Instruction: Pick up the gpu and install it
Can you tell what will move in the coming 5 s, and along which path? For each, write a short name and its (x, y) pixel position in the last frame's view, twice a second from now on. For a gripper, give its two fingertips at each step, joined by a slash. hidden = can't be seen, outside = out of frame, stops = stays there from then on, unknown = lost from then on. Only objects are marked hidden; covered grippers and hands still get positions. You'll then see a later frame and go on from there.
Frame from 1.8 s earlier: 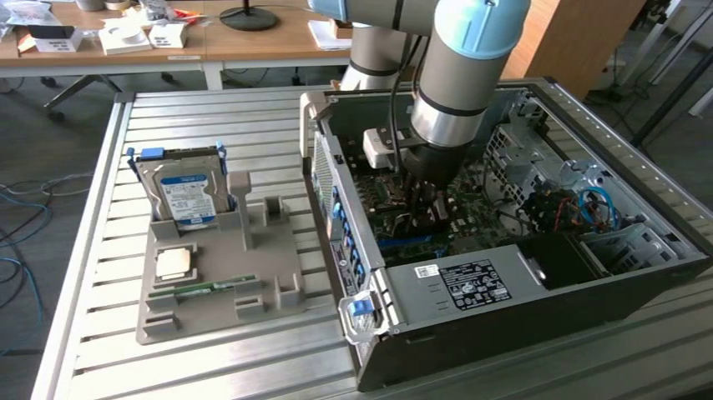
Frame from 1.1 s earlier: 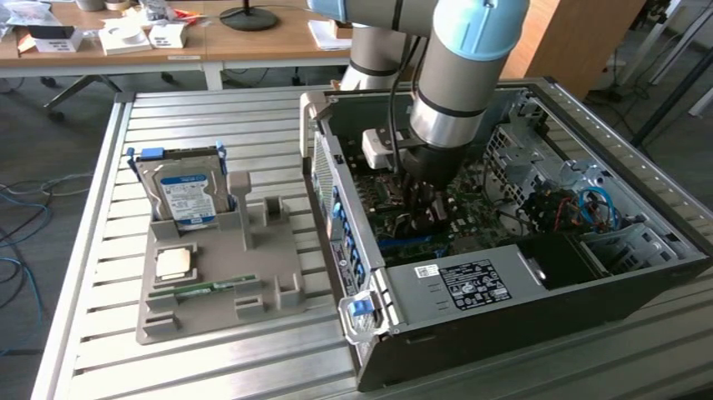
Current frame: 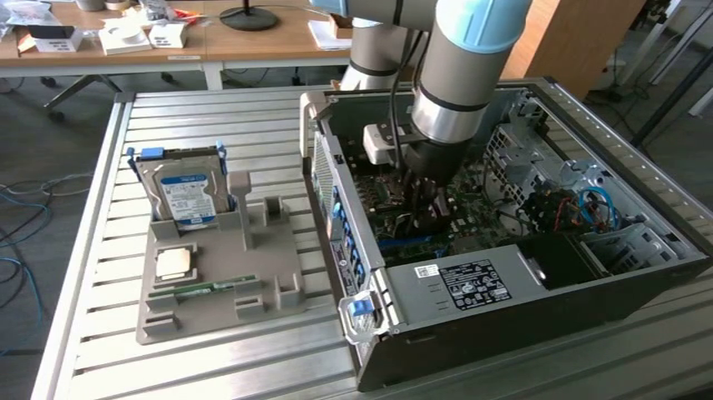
black two-finger gripper: (412, 227)/(405, 211) (413, 221)/(406, 206) (415, 215)/(408, 199) (417, 208)/(410, 191) (419, 200)/(412, 183) (421, 192)/(414, 176) (424, 185)/(416, 168) (424, 183)/(417, 167) (424, 183)/(417, 167) (424, 182)/(418, 169) (422, 178)/(420, 173)

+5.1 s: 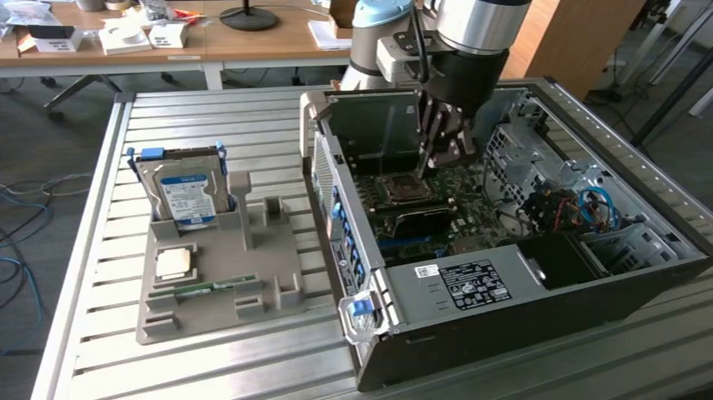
black two-finger gripper: (421, 178)/(420, 174) (421, 178)/(420, 174) (421, 178)/(420, 174) (419, 182)/(418, 178) (417, 186)/(416, 183) (416, 190)/(415, 187) (414, 195)/(413, 192) (412, 200)/(411, 197) (411, 202)/(410, 199) stops

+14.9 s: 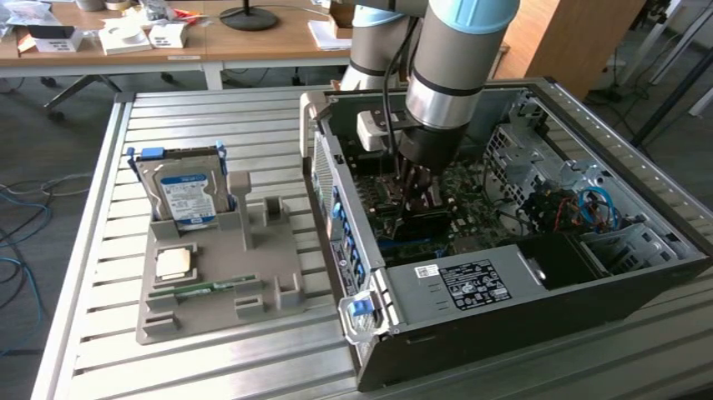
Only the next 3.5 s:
black two-finger gripper: (400, 216)/(399, 212) (400, 215)/(399, 211) (402, 210)/(401, 207) (404, 204)/(403, 201) (405, 198)/(404, 195) (407, 190)/(406, 186) (410, 183)/(409, 179) (412, 179)/(411, 175)

